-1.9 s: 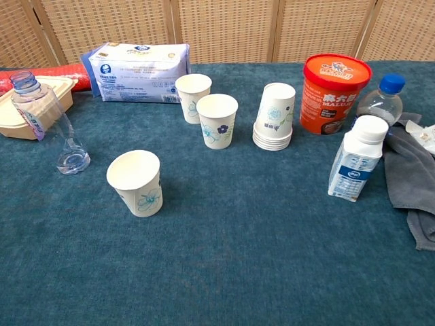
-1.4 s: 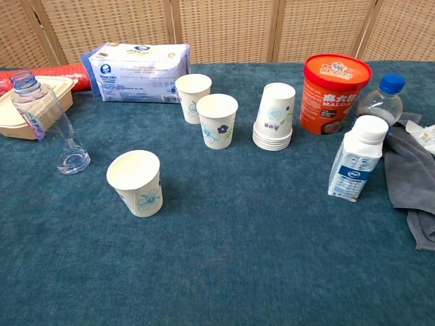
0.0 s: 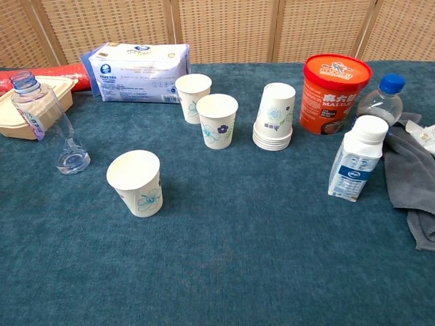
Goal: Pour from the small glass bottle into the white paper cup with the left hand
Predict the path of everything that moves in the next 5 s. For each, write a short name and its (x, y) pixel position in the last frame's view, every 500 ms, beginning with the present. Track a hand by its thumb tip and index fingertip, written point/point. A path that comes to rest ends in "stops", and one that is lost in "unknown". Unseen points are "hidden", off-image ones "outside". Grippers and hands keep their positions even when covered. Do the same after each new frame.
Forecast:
clear bottle with pink label: (50, 122) (50, 122) (50, 122) (50, 123) (55, 123) (44, 104) (34, 94) (49, 96) (64, 97) (61, 89) (56, 79)
left robot hand: outside outside (20, 125)/(23, 95) (51, 130)/(57, 105) (67, 138)/(81, 116) (57, 121)/(69, 103) (42, 116)/(61, 96) (53, 118)/(75, 98) (67, 119)/(89, 98) (64, 111)/(87, 91) (58, 103)/(82, 83)

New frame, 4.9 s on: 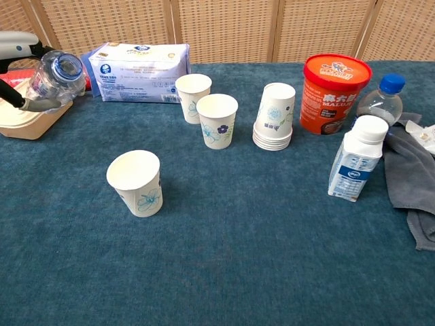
clear bottle with pink label: (56, 80) (57, 78) (63, 82) (66, 90) (72, 94) (81, 94) (86, 100) (91, 100) (96, 100) (98, 101) (98, 103)
left robot hand: (58, 104)/(83, 84) (60, 102)/(83, 83) (64, 107)/(89, 87) (67, 113)/(93, 92) (72, 116)/(98, 92) (80, 115)/(107, 88) (81, 119)/(111, 93) (83, 117)/(116, 94) (86, 116)/(120, 96) (87, 115)/(122, 98) (86, 114)/(121, 101)

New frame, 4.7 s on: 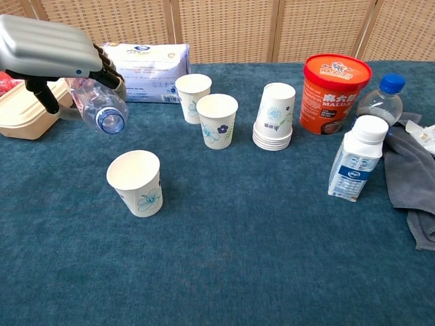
clear bottle with pink label: (99, 101) (97, 104) (99, 105) (102, 106) (103, 106) (103, 107) (105, 107) (97, 101) (84, 81) (56, 61) (46, 69)
left robot hand: (88, 114)/(122, 99) (86, 113)/(120, 102) (88, 111)/(123, 102) (90, 109)/(125, 102) (91, 107)/(126, 102) (91, 105)/(126, 102) (94, 111)/(128, 104) (92, 117)/(123, 93) (85, 104)/(109, 84) (68, 80)/(88, 65) (59, 81)/(77, 69)

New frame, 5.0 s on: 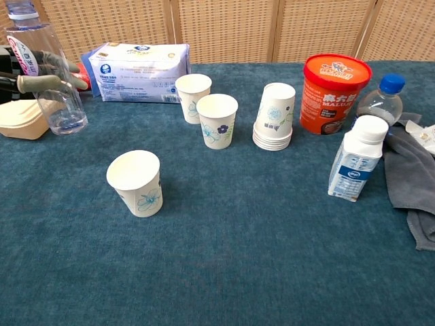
clear bottle with pink label: (46, 69) (70, 85) (89, 101) (98, 112) (95, 115) (94, 116) (92, 117) (88, 119) stops
left robot hand: (59, 81)/(77, 69) (82, 98)/(99, 85) (100, 114)/(116, 100) (108, 126)/(125, 112) (105, 129)/(122, 114) (104, 131)/(122, 114) (103, 130)/(121, 110) (101, 130)/(117, 103) (98, 127)/(114, 102) (82, 119)/(96, 95) (46, 97)/(70, 76)

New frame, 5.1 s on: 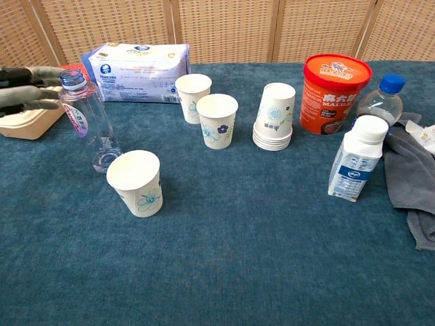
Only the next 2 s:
robot's left hand: (51, 103) outside outside outside outside

